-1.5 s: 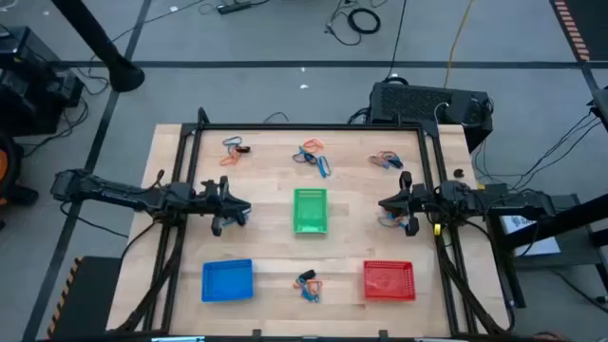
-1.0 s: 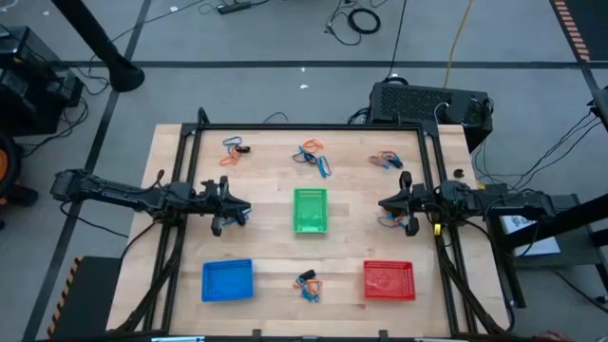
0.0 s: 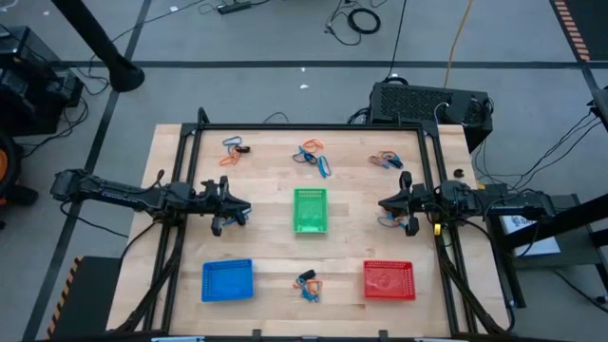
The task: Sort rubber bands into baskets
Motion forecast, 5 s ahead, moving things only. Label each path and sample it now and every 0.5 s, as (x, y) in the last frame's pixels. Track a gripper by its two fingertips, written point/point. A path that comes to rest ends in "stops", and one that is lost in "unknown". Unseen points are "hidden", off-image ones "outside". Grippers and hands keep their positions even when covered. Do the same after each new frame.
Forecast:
robot's left gripper: (251, 206)/(251, 207) (251, 206)/(251, 207) (251, 206)/(251, 207) (248, 191)/(248, 192) (252, 202)/(252, 203) (247, 206)/(247, 208) (249, 210)/(249, 212) (246, 205)/(246, 216) (243, 209)/(243, 220) (243, 211)/(242, 220) (245, 212)/(245, 213)
robot's right gripper: (378, 204)/(378, 204) (378, 204)/(378, 204) (378, 204)/(378, 204) (379, 202)/(379, 202) (379, 185)/(379, 185) (367, 195)/(367, 195) (341, 203)/(341, 203) (335, 204)/(335, 204) stops

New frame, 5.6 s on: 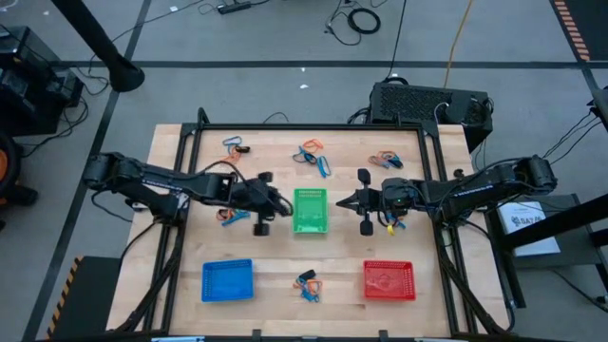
black rubber band bundle: (284, 210) (310, 212) stops
robot's left gripper: (288, 207)/(288, 208) (311, 211)/(311, 212) (310, 206)/(310, 210) (310, 199)/(311, 209) (308, 156)/(309, 165) (306, 143)/(308, 151) (307, 145)/(309, 152) (308, 144)/(309, 152) (308, 148)/(309, 155) stops

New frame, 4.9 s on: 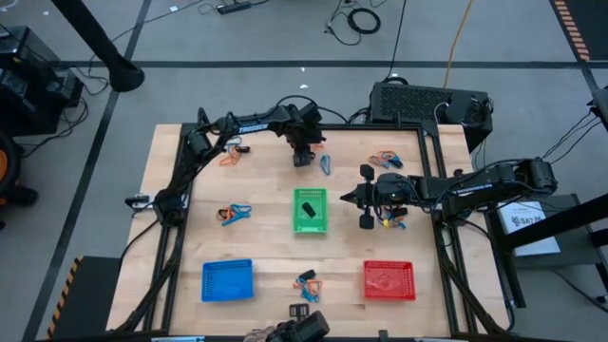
robot's left gripper: (307, 151)/(307, 151) (303, 151)/(303, 151) (309, 203)/(309, 203) (310, 211)/(310, 211) (310, 205)/(309, 209) (296, 182)/(294, 190) (254, 144)/(256, 151) (244, 142)/(246, 148) (245, 146)/(247, 152) (247, 150)/(247, 152) (255, 145)/(255, 145)

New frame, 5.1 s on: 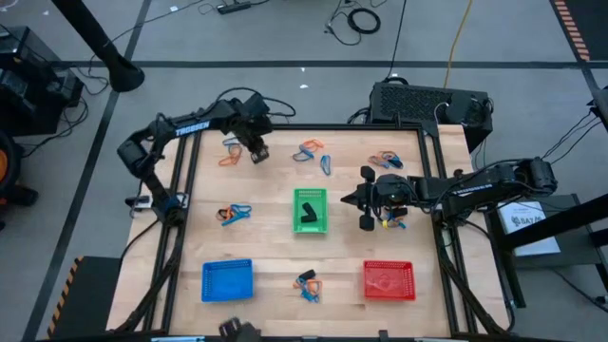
black rubber band bundle: hidden (302, 194) hidden hidden hidden (315, 227) stops
robot's left gripper: (264, 150)/(264, 150) (304, 193)/(304, 193) (314, 213)/(314, 213) (314, 213)/(313, 215) (314, 210)/(313, 218) (320, 227)/(318, 235) (313, 267)/(310, 276) (311, 268)/(310, 278) (310, 268)/(310, 276) (310, 271)/(310, 279) (317, 274)/(317, 274)

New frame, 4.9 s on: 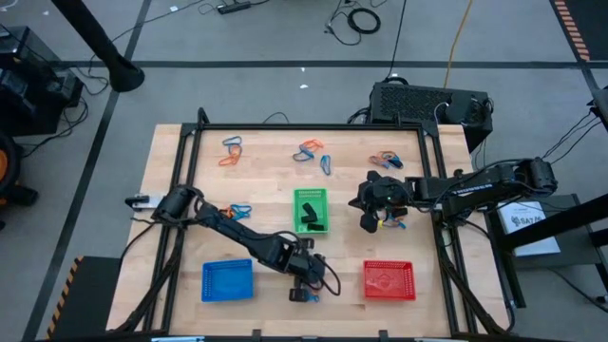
robot's left gripper: (316, 274)/(316, 275) (318, 252)/(318, 252) (317, 204)/(317, 204) (320, 203)/(320, 203) (317, 201)/(318, 206) (352, 191)/(353, 199) (376, 197)/(376, 204) (392, 202)/(391, 209) (390, 204)/(389, 210) (388, 203)/(387, 210) (390, 205)/(390, 206)
robot's right gripper: (349, 204)/(349, 204) (360, 208)/(360, 208) (372, 192)/(372, 192) (380, 180)/(380, 180) (379, 183)/(379, 183) (379, 182)/(379, 182) (393, 170)/(393, 170) stops

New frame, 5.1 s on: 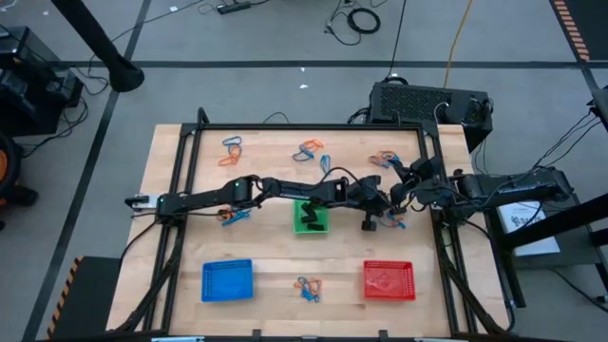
black rubber band bundle: (389, 209) (372, 207) hidden hidden hidden (303, 213) stops
robot's left gripper: (391, 205)/(391, 205) (368, 204)/(368, 204) (310, 216)/(310, 216) (301, 213)/(301, 214) (301, 208)/(300, 214) (280, 188)/(280, 195) (222, 191)/(225, 197) (215, 206)/(218, 211) (220, 205)/(223, 210) (213, 207)/(216, 212) (219, 207)/(221, 212)
robot's right gripper: (395, 168)/(395, 168) (393, 171)/(393, 171) (391, 177)/(391, 177) (387, 186)/(387, 186) (386, 186)/(386, 186) (385, 190)/(385, 190) (381, 191)/(381, 191) stops

